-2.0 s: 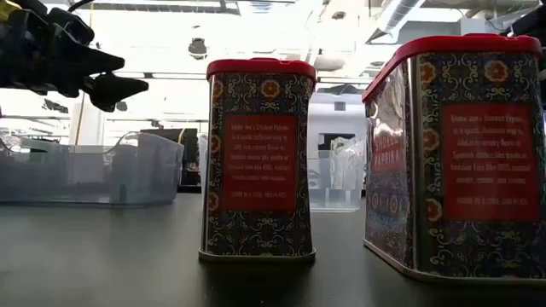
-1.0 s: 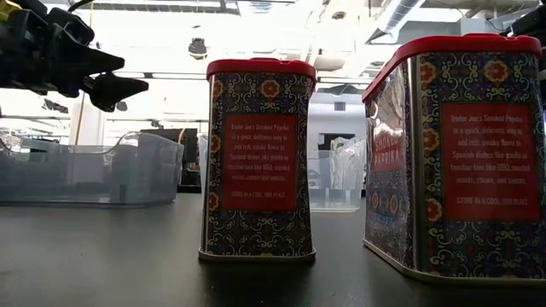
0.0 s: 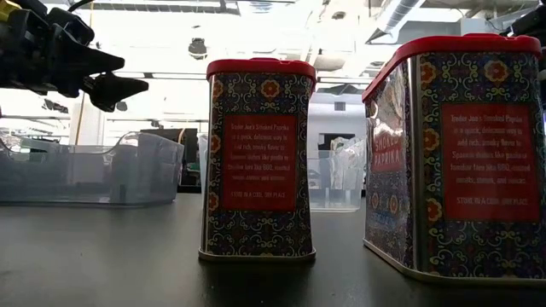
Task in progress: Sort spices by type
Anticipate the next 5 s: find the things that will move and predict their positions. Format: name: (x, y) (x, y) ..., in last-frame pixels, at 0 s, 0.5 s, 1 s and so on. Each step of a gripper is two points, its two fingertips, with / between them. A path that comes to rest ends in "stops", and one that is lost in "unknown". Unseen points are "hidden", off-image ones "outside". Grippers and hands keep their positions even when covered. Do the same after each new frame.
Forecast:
robot's left gripper: (144, 100)/(120, 84) (144, 100)/(120, 84) (144, 101)/(122, 79) (141, 95)/(139, 72) (139, 65)/(151, 47) (139, 27)/(155, 17) (156, 31)/(172, 29) (159, 82)/(168, 79) (158, 117)/(164, 117) (158, 143)/(161, 145) (148, 139)/(142, 138)

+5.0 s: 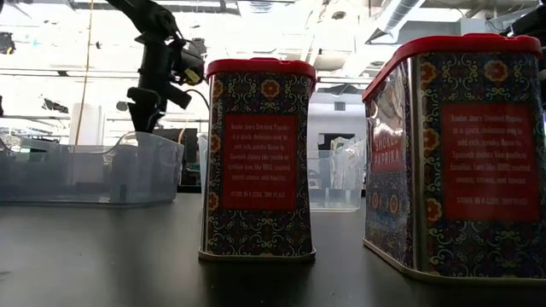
robot's left gripper: (148, 139)/(142, 138) (141, 136)/(138, 135) (134, 133)/(121, 133) (135, 140)/(120, 137) (136, 149)/(122, 149) (130, 147)/(116, 146) (136, 141)/(122, 141) (130, 149)/(117, 150) (131, 160)/(116, 161) (134, 160)/(121, 161) (132, 160)/(122, 161)

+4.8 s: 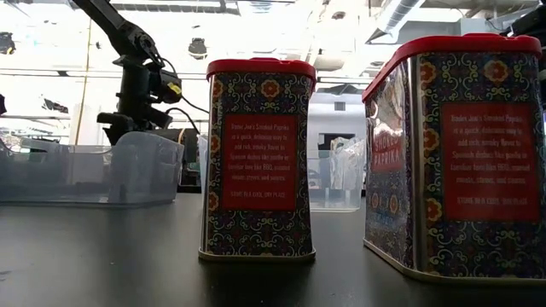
white-capped bagel sesame seasoning jar: (123, 167) (123, 167) (122, 152) (117, 108) (112, 81) (108, 100) (111, 125) (118, 143) (123, 158) (124, 163) (124, 163)
robot's left gripper: (132, 160)/(121, 161) (131, 160)/(122, 161) (131, 150)/(122, 151) (119, 95)/(110, 91) (119, 75)/(105, 66) (126, 96)/(106, 89) (118, 137)/(97, 134) (135, 141)/(115, 138) (138, 153)/(118, 151) (138, 156)/(119, 155) (137, 156)/(120, 155)

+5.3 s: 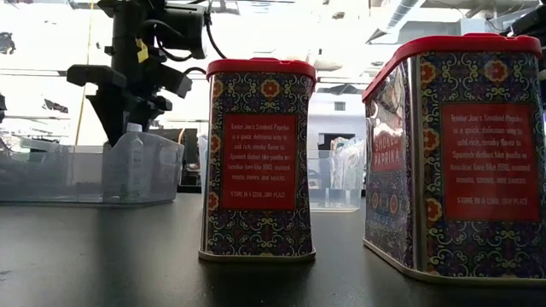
robot's left gripper: (137, 156)/(120, 155) (138, 157)/(117, 156) (138, 157)/(117, 156) (142, 137)/(122, 133) (147, 93)/(126, 84) (161, 54)/(145, 44) (162, 52)/(149, 46) (161, 56)/(153, 47) (161, 56)/(153, 47) (162, 60)/(156, 50) (164, 66)/(158, 56)
robot's right gripper: (445, 124)/(424, 137) (445, 124)/(424, 137) (445, 124)/(424, 137) (445, 124)/(424, 137) (445, 124)/(424, 137) (445, 124)/(424, 137) (445, 124)/(424, 137) (445, 124)/(424, 137) (445, 124)/(424, 137) (427, 108)/(416, 120) (410, 58)/(412, 72)

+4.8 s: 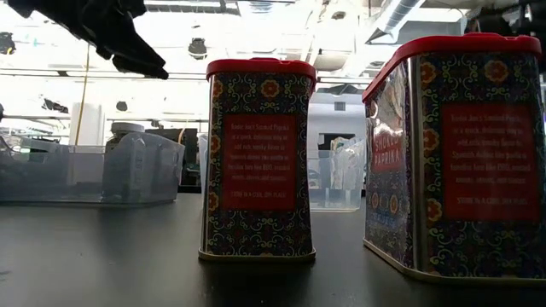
robot's left gripper: (169, 74)/(164, 64) (161, 60)/(156, 51) (160, 62)/(155, 53) (160, 62)/(154, 53) (160, 62)/(155, 53) (160, 62)/(155, 53) (157, 69)/(151, 59) stops
robot's right gripper: (414, 77)/(415, 91) (393, 59)/(398, 70) (342, 61)/(355, 71) (334, 72)/(349, 82) (331, 74)/(351, 87) (317, 91)/(332, 97) (295, 124)/(297, 120) (298, 152)/(291, 145) (297, 158)/(292, 150) (294, 156)/(288, 146) (293, 174)/(284, 163)

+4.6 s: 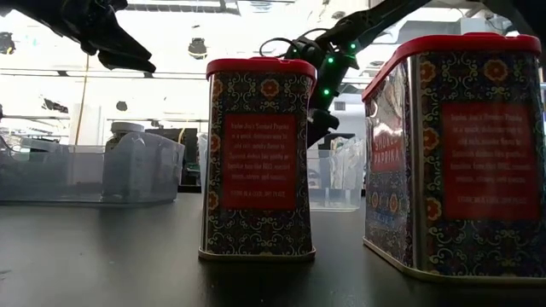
robot's right gripper: (296, 157)/(288, 147) (293, 174)/(283, 163) (293, 176)/(282, 165) (293, 182)/(283, 172) (293, 180)/(286, 174) (300, 163)/(295, 159) (326, 120)/(323, 120) (400, 81)/(396, 85) (452, 122)/(440, 123) (446, 156)/(431, 153) (437, 164)/(422, 161)

